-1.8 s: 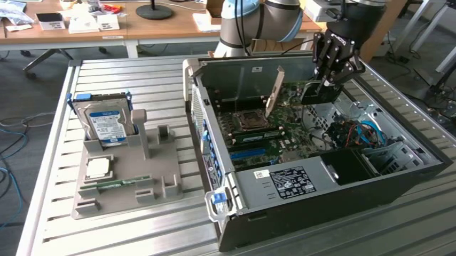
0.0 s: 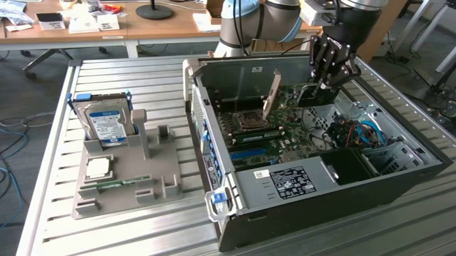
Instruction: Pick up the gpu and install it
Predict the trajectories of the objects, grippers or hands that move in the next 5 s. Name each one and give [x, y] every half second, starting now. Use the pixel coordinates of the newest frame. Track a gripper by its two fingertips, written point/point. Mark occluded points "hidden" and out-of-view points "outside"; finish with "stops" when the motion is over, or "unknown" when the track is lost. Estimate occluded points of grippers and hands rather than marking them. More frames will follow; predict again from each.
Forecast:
graphics card with metal bracket: [300, 95] [298, 97] [296, 99] [293, 101] [291, 103] [291, 103] [290, 105] stops
gripper: [314, 90]/[318, 95] [311, 91]/[315, 96] [308, 93]/[311, 99] [305, 96]/[308, 101] [304, 97]/[307, 102] [304, 97]/[307, 102] [303, 99]/[306, 104] [302, 100]/[306, 105] stops

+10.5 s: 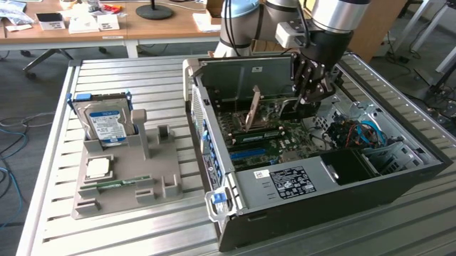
graphics card with metal bracket: [282, 110] [280, 111] [278, 112] [277, 113] [276, 113] [276, 114] [275, 114] [274, 116] [272, 118] [270, 120] [269, 122]
gripper: [295, 104]/[299, 109] [293, 105]/[296, 111] [291, 107]/[294, 112] [291, 107]/[294, 112] [290, 107]/[293, 113] [289, 107]/[292, 113] [289, 108]/[292, 114] [288, 110]/[291, 116] [286, 113]/[289, 118] [284, 115]/[287, 120] [282, 116]/[285, 122]

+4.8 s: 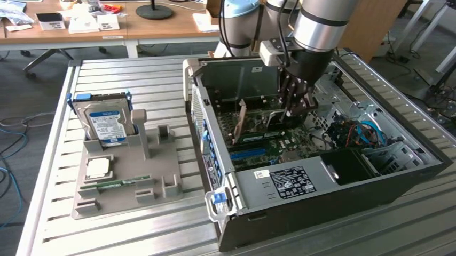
graphics card with metal bracket: [269, 122] [268, 123] [267, 124] [266, 125] [264, 127] [263, 128] [262, 129] [261, 130] [260, 131] stops
gripper: [282, 116]/[285, 121] [282, 116]/[285, 122] [282, 117]/[285, 122] [280, 118]/[283, 124] [278, 121]/[281, 126] [277, 121]/[280, 127] [276, 123]/[279, 128] [275, 124]/[278, 130] [274, 126]/[276, 131] [273, 127]/[275, 132] [271, 129]/[273, 134]

